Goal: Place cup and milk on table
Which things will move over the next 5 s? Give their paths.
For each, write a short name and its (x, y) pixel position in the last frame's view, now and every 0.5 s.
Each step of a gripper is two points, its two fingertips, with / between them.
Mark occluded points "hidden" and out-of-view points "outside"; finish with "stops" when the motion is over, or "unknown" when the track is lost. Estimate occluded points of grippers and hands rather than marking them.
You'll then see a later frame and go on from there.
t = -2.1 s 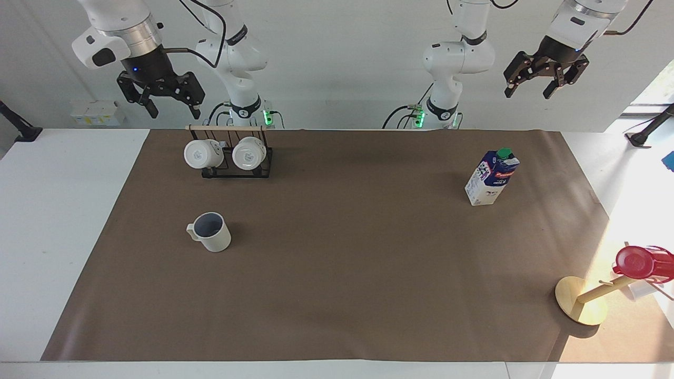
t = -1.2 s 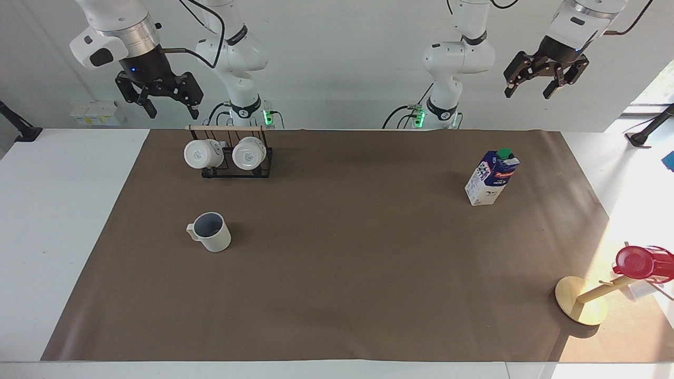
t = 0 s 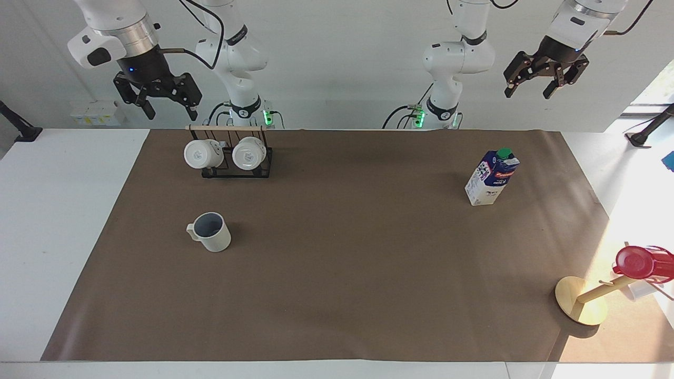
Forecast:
robot's right gripper: (154, 117)/(193, 118) (154, 117)/(193, 118) (153, 118)/(192, 119) (145, 131)/(183, 133) (153, 169)/(188, 173) (167, 199)/(197, 203) (173, 212)/(201, 217) (179, 222)/(206, 228) (184, 226)/(204, 230) (195, 229)/(196, 229) (216, 229)/(217, 229)

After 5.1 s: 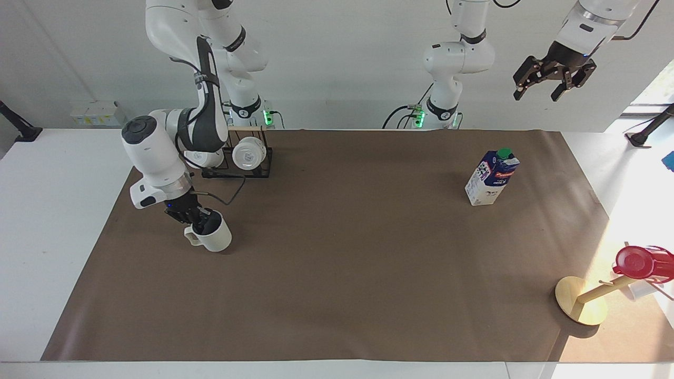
white mug with dark interior: (211, 232) (323, 213) (360, 212) (369, 206) stops
blue and white milk carton: (491, 177) (491, 177) (491, 177) (491, 177) (491, 177) (491, 177) (492, 177) (483, 179) (460, 182) (422, 189) (409, 196)
robot's left gripper: (510, 112)/(543, 112) (497, 138)/(528, 138) (493, 149)/(524, 150) (490, 156)/(520, 157) (490, 157)/(518, 158) (494, 161)/(511, 161) (496, 161)/(512, 162) (478, 163)/(494, 162) (444, 167)/(459, 166) (419, 172)/(434, 170) (405, 186)/(420, 184)
robot's right gripper: (240, 225)/(242, 225) (311, 210)/(312, 211) (350, 208)/(352, 209) (359, 202)/(361, 203) (356, 203)/(357, 203) (348, 200)/(362, 206) (339, 193)/(366, 204) (280, 179)/(310, 189) (197, 148)/(232, 156) (173, 127)/(213, 131) (170, 130)/(209, 133)

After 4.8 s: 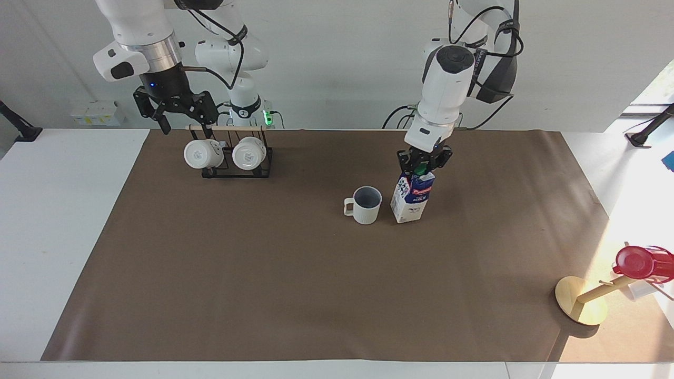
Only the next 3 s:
robot's left gripper: (409, 181)/(424, 179) (402, 186)/(420, 183) (400, 181)/(430, 178) (448, 147)/(481, 145) (495, 124)/(529, 122) stops

